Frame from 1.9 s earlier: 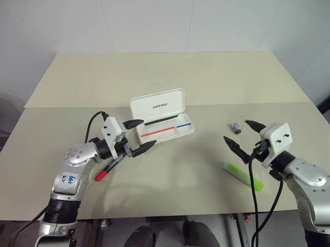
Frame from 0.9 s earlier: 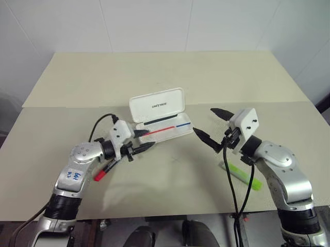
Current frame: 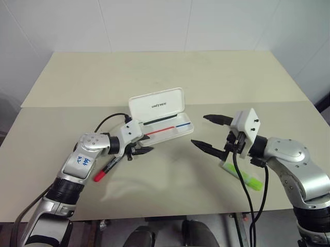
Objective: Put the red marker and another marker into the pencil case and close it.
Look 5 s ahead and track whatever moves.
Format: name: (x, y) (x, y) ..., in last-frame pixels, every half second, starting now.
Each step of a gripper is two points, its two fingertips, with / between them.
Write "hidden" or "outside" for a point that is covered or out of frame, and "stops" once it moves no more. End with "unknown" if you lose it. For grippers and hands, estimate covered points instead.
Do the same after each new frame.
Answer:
white pencil case: (161, 117) (161, 117) (161, 117) (165, 119) (181, 135) stops
left gripper: (150, 137)/(154, 148) (154, 135)/(158, 146) (154, 139)/(156, 145) (156, 142)/(158, 147) (166, 157)/(167, 162) (165, 159)/(167, 163) (166, 160)/(167, 168) (172, 157)/(173, 169) (158, 153)/(165, 167) (119, 156)/(136, 169) (113, 158)/(132, 170)
right gripper: (203, 117)/(191, 140) (208, 117)/(195, 140) (214, 100)/(198, 122) (213, 100)/(197, 121) (219, 121)/(207, 144) (228, 131)/(216, 154) (218, 126)/(206, 150) (217, 126)/(206, 149) (211, 127)/(201, 150) (203, 125)/(195, 150) (201, 124)/(195, 149)

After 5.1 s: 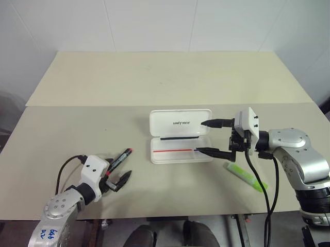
red marker: (115, 165) (116, 165) (122, 145) (161, 140) (172, 144) (177, 142) (175, 146) (175, 145) (174, 141) (171, 141) (171, 141)
green highlighter: (247, 177) (247, 177) (247, 177) (245, 176) (245, 176) (245, 176) (245, 176) (245, 175) (246, 174) (244, 170) (220, 148)
small purple eraser: hidden hidden (239, 128) (237, 127) (237, 127) (237, 127) (237, 127) (237, 127) (237, 127) (233, 126) (233, 126)
left gripper: (113, 159)/(132, 170) (117, 162)/(123, 165) (124, 140)/(128, 146) (163, 137)/(166, 145) (173, 141)/(174, 148) (180, 138)/(182, 148) (190, 136)/(192, 160) (165, 132)/(167, 159) (147, 141)/(146, 168) (145, 142)/(144, 169) (141, 141)/(142, 168)
right gripper: (201, 123)/(195, 148) (201, 133)/(199, 158) (205, 133)/(201, 158) (230, 127)/(220, 149) (236, 134)/(223, 156) (238, 136)/(222, 158) (237, 140)/(222, 161) (257, 157)/(242, 174) (250, 161)/(239, 178) (244, 163)/(237, 172) (219, 142)/(215, 152)

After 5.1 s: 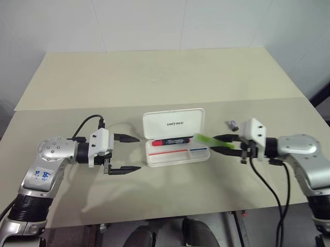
white pencil case: (175, 136) (175, 136) (171, 136) (171, 136) (171, 136) (172, 136) (173, 136) (171, 136) (171, 136) (169, 136) (169, 136)
green highlighter: (214, 143) (180, 153) (174, 154) (168, 154) (167, 157) (169, 156) (170, 156) (169, 155) stops
small purple eraser: (233, 126) (233, 126) (228, 123) (228, 123) (226, 123) hidden (230, 124) (229, 123) (228, 123) (224, 122) (233, 108)
left gripper: (140, 140)/(141, 167) (137, 142)/(140, 168) (138, 143)/(142, 169) (138, 145)/(142, 171) (138, 145)/(142, 172) (139, 143)/(144, 170) (146, 129)/(154, 156) (151, 127)/(160, 152) stops
right gripper: (213, 137)/(210, 148) (177, 149)/(177, 159) (170, 150)/(171, 160) (164, 150)/(166, 160) (160, 143)/(165, 162) (172, 131)/(174, 156) (226, 111)/(211, 125) (243, 117)/(224, 122) (235, 119)/(216, 127) (227, 121)/(221, 123) (237, 107)/(231, 111)

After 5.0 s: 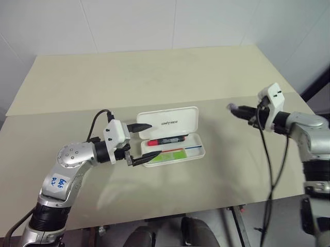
small purple eraser: (233, 108) (207, 136) (197, 145) (195, 149) stops
left gripper: (152, 126)/(162, 151) (149, 129)/(157, 154) (145, 129)/(153, 153) (145, 130)/(153, 155) (145, 130)/(154, 155) (146, 130)/(154, 155) (145, 133)/(151, 148) (141, 133)/(144, 139) (126, 126)/(128, 129) (110, 118)/(112, 119) (125, 121)/(127, 122)
right gripper: (237, 107)/(231, 111) (209, 133)/(207, 139) (199, 141)/(198, 148) (197, 144)/(196, 152) (194, 137)/(194, 153) (191, 130)/(192, 153) (219, 120)/(210, 139) (240, 116)/(225, 133) (232, 115)/(219, 133) (224, 113)/(213, 133) (223, 115)/(211, 135)

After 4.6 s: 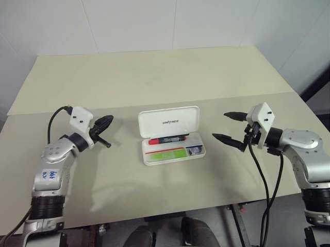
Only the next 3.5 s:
white pencil case: (171, 135) (172, 140) (173, 144) (174, 147) stops
left gripper: (112, 115)/(113, 117) (129, 122)/(130, 124) (145, 129)/(146, 131) (158, 138)/(159, 140) (167, 150)/(168, 151) (155, 142)/(160, 149) (141, 133)/(150, 147) (126, 123)/(140, 145)
right gripper: (224, 114)/(212, 134) (223, 116)/(211, 135) (223, 117)/(211, 136) (224, 119)/(211, 138) (226, 123)/(212, 142) (221, 121)/(207, 140) (214, 119)/(202, 139) (208, 117)/(197, 137)

